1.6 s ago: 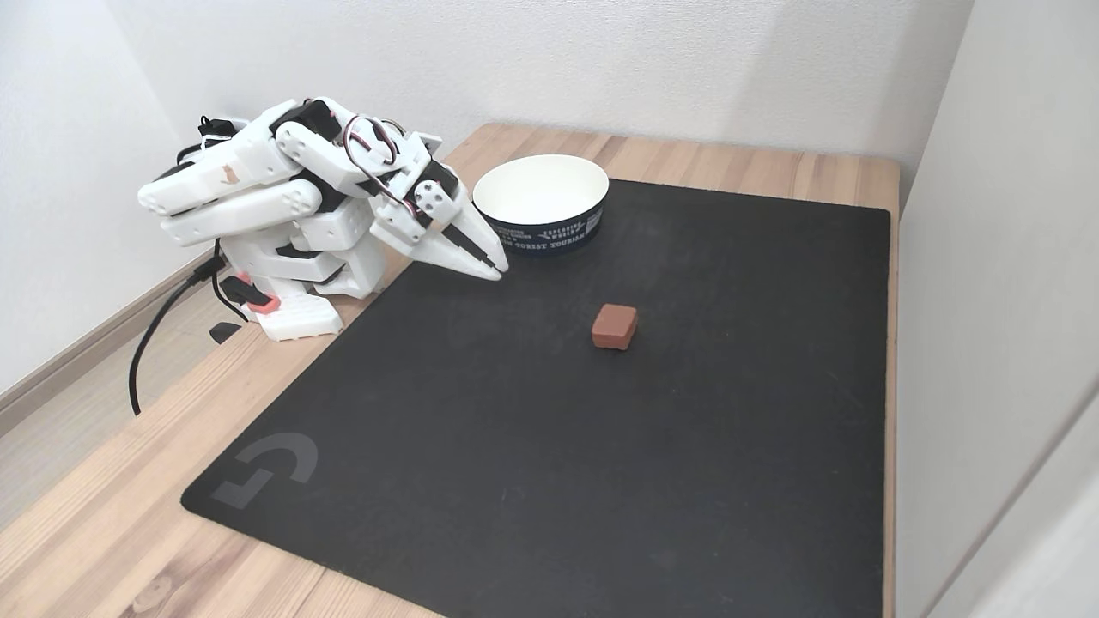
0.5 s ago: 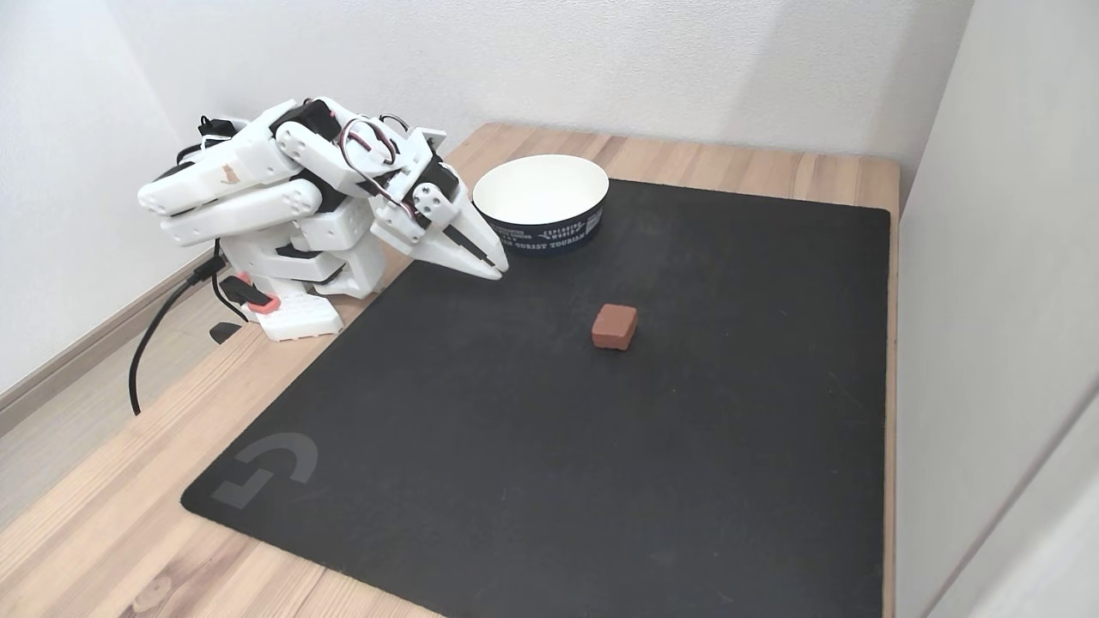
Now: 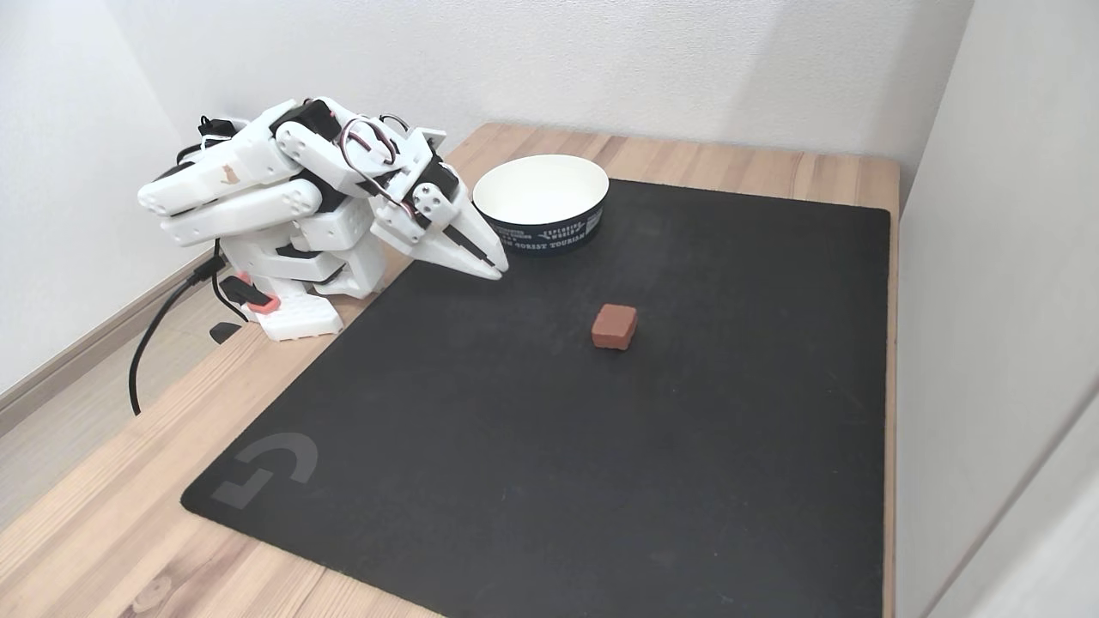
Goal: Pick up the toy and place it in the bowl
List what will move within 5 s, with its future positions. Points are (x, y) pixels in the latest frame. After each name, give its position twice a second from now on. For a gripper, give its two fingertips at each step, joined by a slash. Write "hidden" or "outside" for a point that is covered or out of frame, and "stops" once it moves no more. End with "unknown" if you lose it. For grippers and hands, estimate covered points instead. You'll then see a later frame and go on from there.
gripper: (504, 275)/(505, 275) (504, 275)/(505, 275) (504, 275)/(505, 275) (502, 282)/(502, 282) (521, 250)/(521, 250) (568, 241)/(568, 240) (598, 303)/(599, 303) (599, 308)/(599, 308) (593, 312)/(650, 319) (573, 317)/(629, 328) (592, 342)/(648, 354)

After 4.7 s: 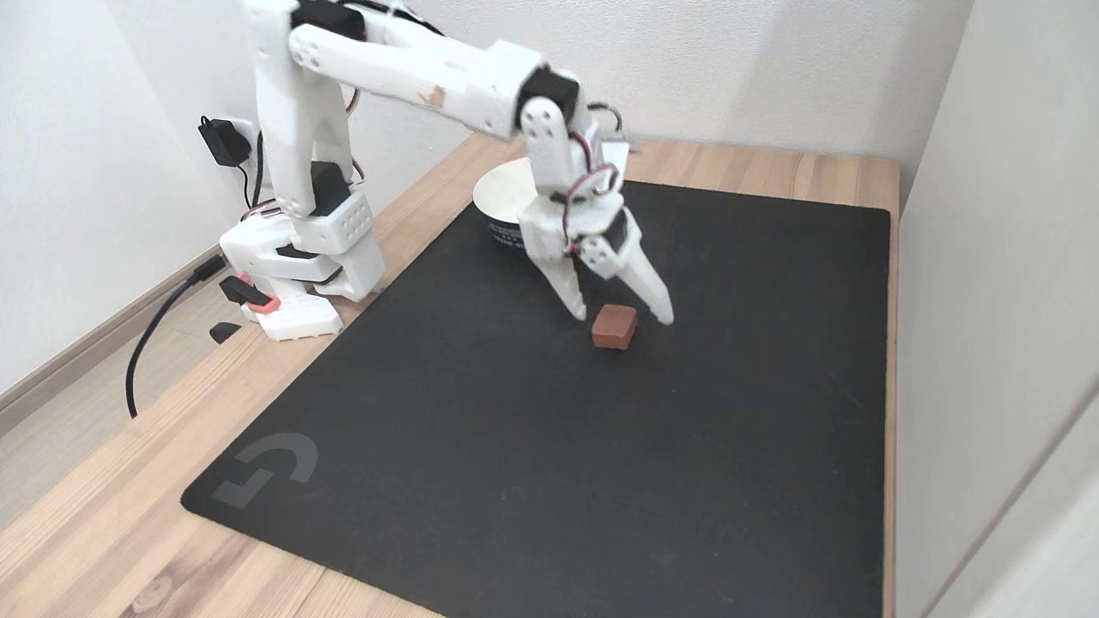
small reddish-brown block: (615, 326) (617, 304) (618, 282) (620, 259) (586, 226) (553, 193) (556, 202) (561, 209) stops
gripper: (586, 320)/(642, 330) (586, 351)/(640, 365) (589, 350)/(601, 353) (609, 277)/(622, 276) (567, 168)/(577, 162) (529, 200)/(539, 195) (537, 196)/(570, 176) (620, 159)/(622, 158) (567, 271)/(567, 271) (528, 279)/(528, 279) (509, 280)/(509, 280)

